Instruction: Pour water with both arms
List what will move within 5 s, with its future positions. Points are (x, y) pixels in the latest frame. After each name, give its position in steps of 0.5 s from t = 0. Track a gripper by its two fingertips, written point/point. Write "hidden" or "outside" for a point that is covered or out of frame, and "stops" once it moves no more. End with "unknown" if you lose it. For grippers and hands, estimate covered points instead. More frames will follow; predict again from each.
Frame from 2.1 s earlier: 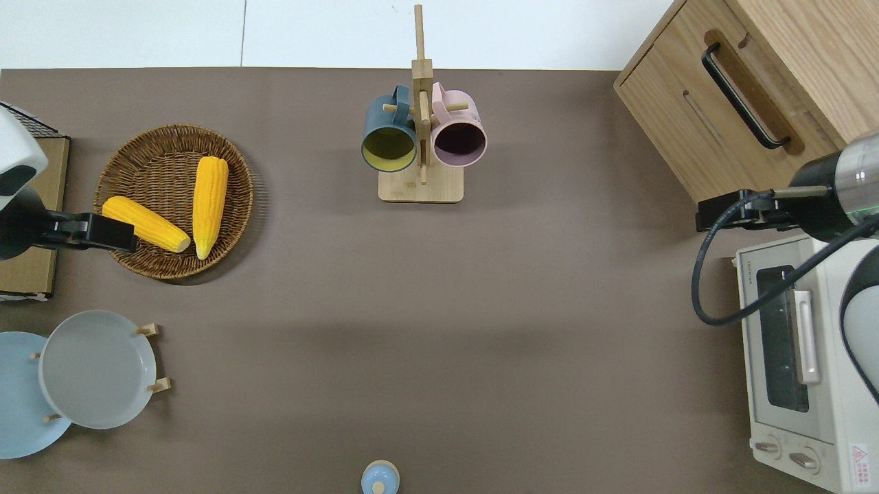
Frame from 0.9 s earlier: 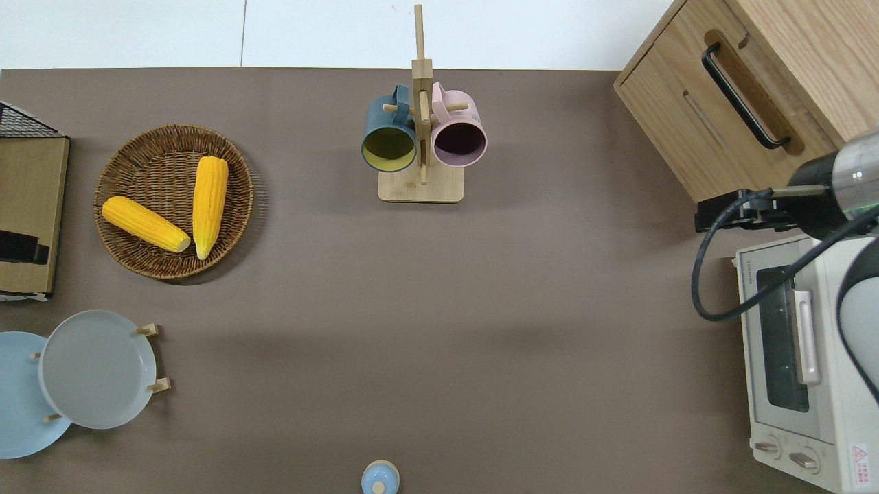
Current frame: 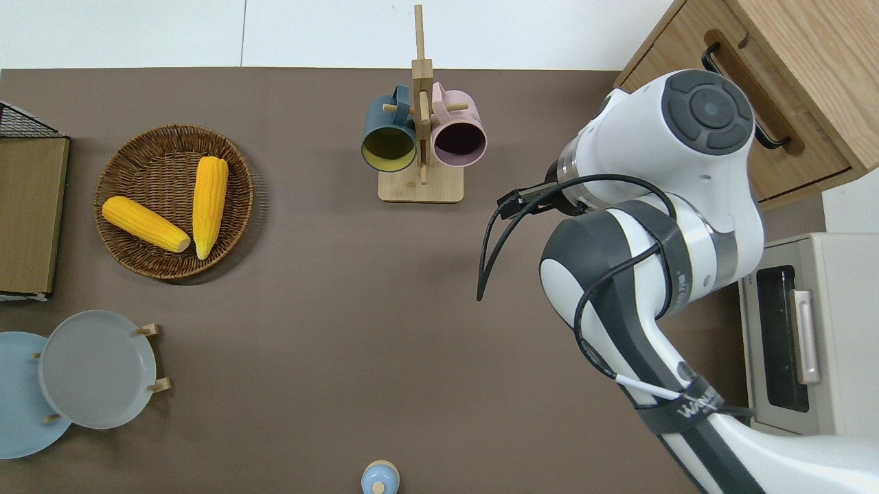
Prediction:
pink mug: (457, 129) (457, 129) (457, 129) (457, 129) (459, 127) (460, 125) (464, 119) (484, 108) (544, 95) (557, 153) (563, 222)
right gripper: (500, 202)/(505, 214) (460, 181)/(466, 192) (459, 163)/(465, 175) (462, 145)/(467, 159) (462, 142)/(469, 157) (463, 139)/(470, 154) (466, 134)/(473, 149) (488, 125)/(495, 141) (551, 108)/(557, 124) (562, 156)/(564, 159) (565, 214)/(562, 201)

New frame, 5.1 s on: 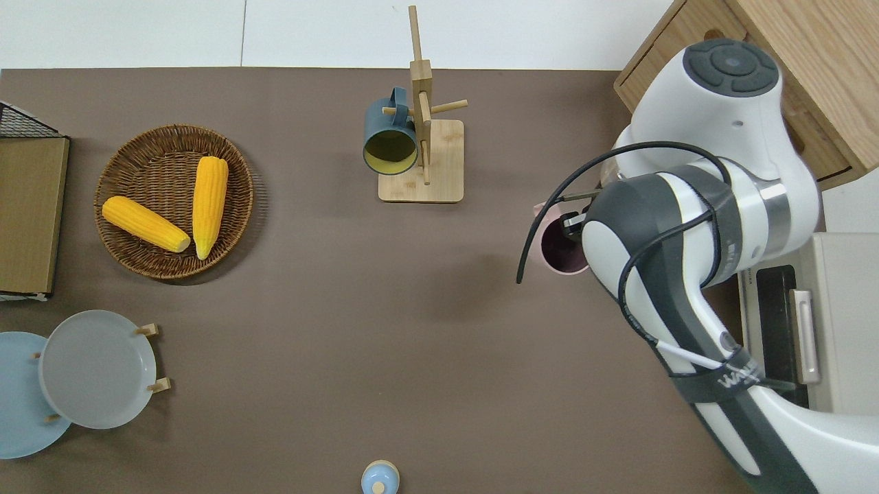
pink mug: (564, 240) (451, 265) (362, 284) (338, 281) (318, 278) stops
white and silver water bottle: hidden hidden (15, 223) (61, 242) (108, 262) (129, 270) (169, 281) (229, 318) (268, 350) (294, 354) (310, 352)
left gripper: outside outside outside outside (142, 273)/(133, 285) (162, 281)/(153, 295) (201, 295)/(188, 303) (258, 337)/(241, 343) (297, 370)/(273, 376) (322, 376)/(295, 381) (339, 368)/(311, 372)
right gripper: (566, 229)/(562, 213) (451, 257)/(448, 241) (360, 278)/(359, 262) (337, 279)/(335, 264) (318, 278)/(315, 263) (311, 268)/(306, 252) (367, 253)/(371, 231) (516, 239)/(518, 212) (629, 226)/(629, 202) (665, 220)/(665, 197) (664, 220)/(664, 196)

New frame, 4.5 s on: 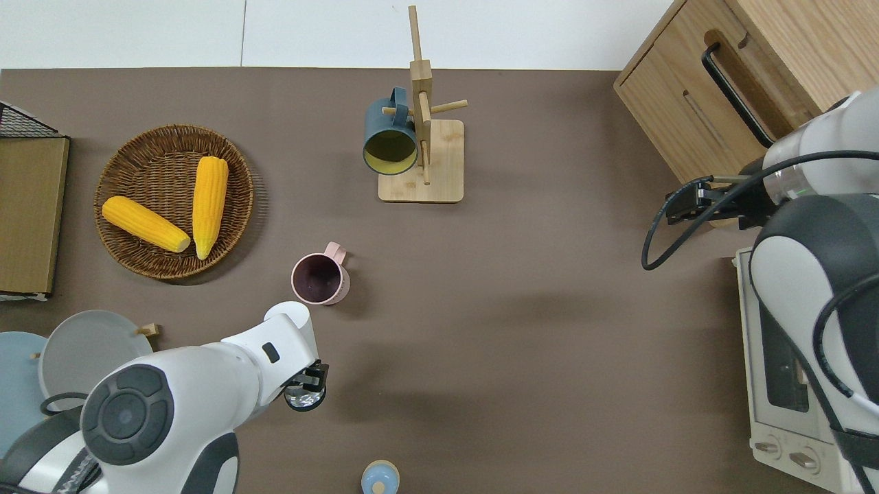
white and silver water bottle: (295, 354) (311, 351) (313, 344) (313, 336) (310, 331) stops
left gripper: (324, 376)/(297, 381) (340, 367)/(312, 371) (342, 358)/(314, 360) (342, 348)/(313, 350) (339, 340)/(310, 344) stops
right gripper: (668, 220)/(668, 196) (664, 220)/(664, 196) (671, 210)/(670, 188) (678, 201)/(677, 180) (685, 194)/(685, 174) stops

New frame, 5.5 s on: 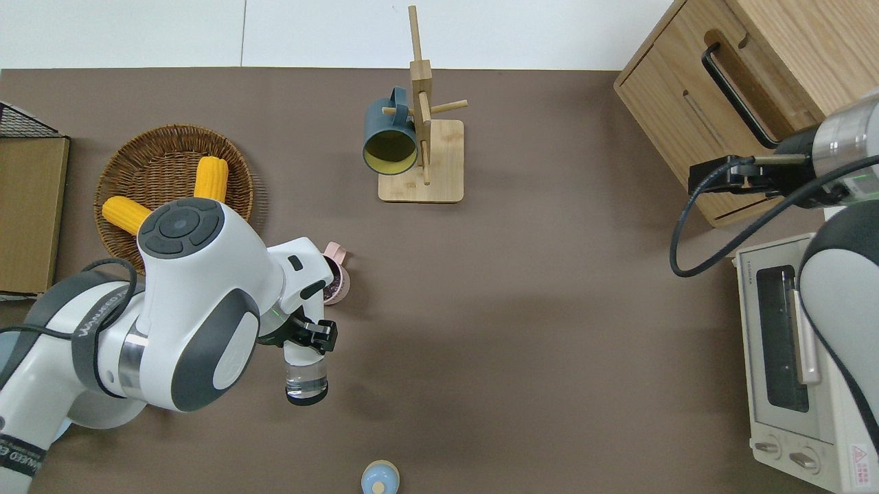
white and silver water bottle: (302, 324) (302, 324) (302, 325) (302, 326) (295, 338) (228, 304) (161, 270) hidden hidden hidden hidden
left gripper: (335, 336)/(304, 340) (336, 335)/(305, 340) (336, 334)/(306, 340) (336, 334)/(307, 341) (328, 350)/(301, 357) (262, 316)/(240, 325) (196, 281)/(180, 292) outside outside outside outside

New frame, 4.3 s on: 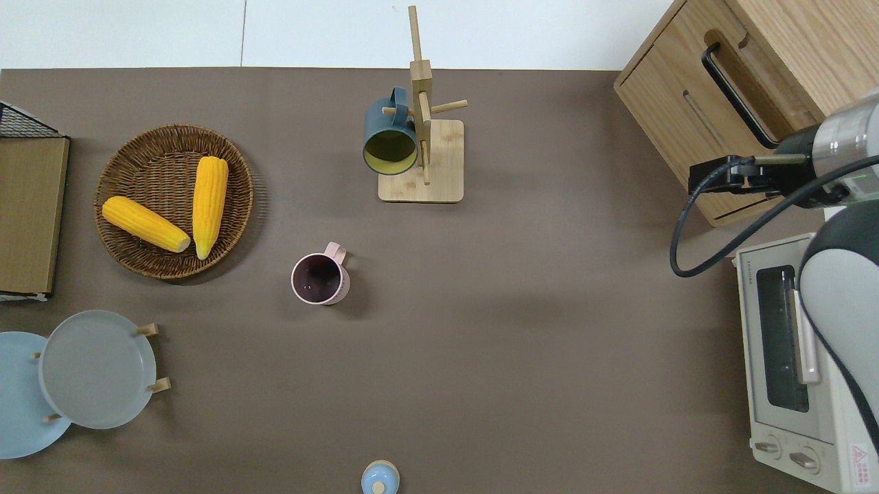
left gripper: outside outside outside outside outside outside outside outside outside (28, 199)/(28, 211) (71, 206)/(71, 221)

